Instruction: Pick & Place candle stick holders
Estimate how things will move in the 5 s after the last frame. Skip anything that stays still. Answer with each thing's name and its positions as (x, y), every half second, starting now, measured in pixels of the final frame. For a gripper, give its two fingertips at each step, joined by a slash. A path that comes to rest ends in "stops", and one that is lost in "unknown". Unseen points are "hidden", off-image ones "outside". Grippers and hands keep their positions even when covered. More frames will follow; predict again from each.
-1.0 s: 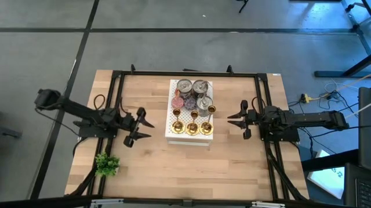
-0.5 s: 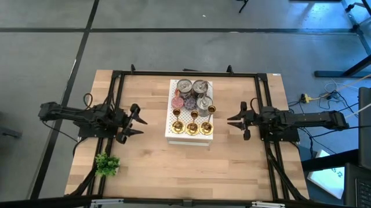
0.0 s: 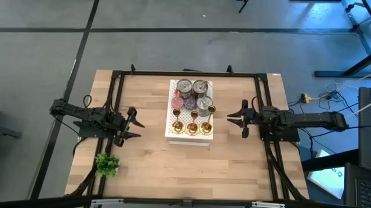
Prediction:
robot's left gripper: (145, 128)/(142, 136) (147, 121)/(145, 129) stops

